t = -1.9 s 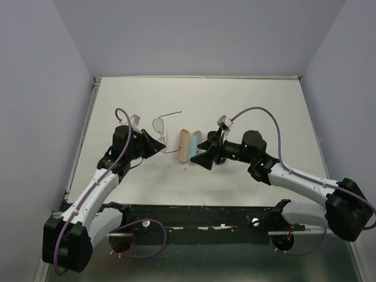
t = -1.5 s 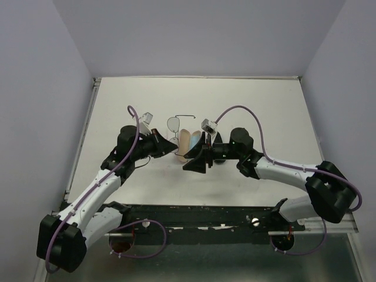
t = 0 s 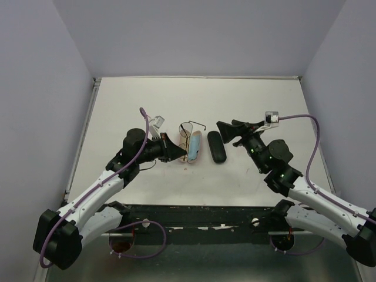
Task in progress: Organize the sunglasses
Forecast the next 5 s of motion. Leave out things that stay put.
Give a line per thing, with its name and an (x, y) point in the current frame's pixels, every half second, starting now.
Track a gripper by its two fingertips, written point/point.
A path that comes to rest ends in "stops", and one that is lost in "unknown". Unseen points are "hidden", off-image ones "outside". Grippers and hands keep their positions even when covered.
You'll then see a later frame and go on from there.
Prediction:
wire-frame sunglasses: (187, 139) (187, 140) (185, 137) (184, 137) (183, 137) (183, 137) (192, 138) (198, 138) (196, 136) (195, 135) (197, 140)
robot's left gripper: (187, 152)/(187, 152) (188, 151)/(188, 151) (187, 149)/(187, 149) (183, 149)/(183, 149) (184, 150)/(184, 150) (184, 150)/(185, 149) (165, 146)/(180, 142) (161, 146)/(174, 137) (170, 146)/(176, 143) (179, 147)/(183, 145) (179, 147)/(184, 145)
robot's right gripper: (218, 122)/(232, 120) (191, 128)/(202, 122) (188, 138)/(198, 132) (183, 130)/(191, 128) (179, 138)/(184, 136) (182, 136)/(182, 136) (195, 137)/(195, 137) (203, 135)/(203, 135) (205, 135)/(205, 135) (199, 133)/(199, 133) (197, 139)/(197, 139)

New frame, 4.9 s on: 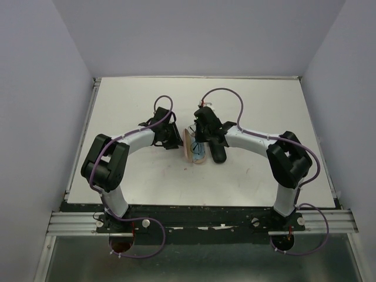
wire-frame sunglasses: (196, 139) (199, 145) (200, 147) (201, 148) (201, 148) stops
black glasses case: (217, 147) (217, 147) (217, 147) (217, 147) (217, 147) (217, 147) (217, 147) (218, 147) (222, 146) (226, 145) (226, 145)
robot's left gripper: (179, 147)/(184, 145) (180, 146)/(185, 144) (182, 146)/(188, 144) (182, 147)/(187, 145) (183, 147)/(189, 145) (185, 146)/(190, 144) stops
robot's right gripper: (197, 137)/(197, 137) (200, 142)/(200, 142) (202, 143)/(202, 143) (203, 146)/(203, 146) (201, 147)/(206, 147) (200, 142)/(209, 142) (210, 146)/(214, 147) (208, 147)/(210, 147) (217, 145)/(218, 145) (210, 145)/(211, 146) (210, 148)/(210, 148)

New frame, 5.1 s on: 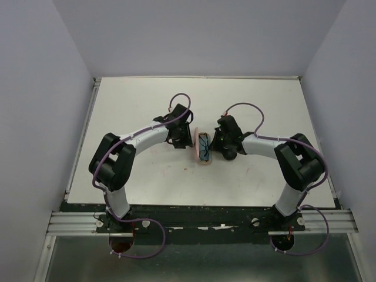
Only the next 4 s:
robot's left gripper: (186, 147)/(192, 146) (189, 146)/(196, 143) (194, 147)/(202, 144) (193, 149)/(201, 146) (193, 149)/(202, 147) (195, 148)/(205, 146) (199, 150)/(208, 148) (200, 148)/(208, 147) (177, 130)/(193, 126)
robot's right gripper: (210, 148)/(210, 148) (210, 148)/(210, 148) (209, 148)/(209, 148) (210, 148)/(210, 148) (212, 150)/(216, 150) (215, 149)/(221, 151) (216, 150)/(224, 152) (211, 148)/(214, 148) (218, 124)/(230, 128)

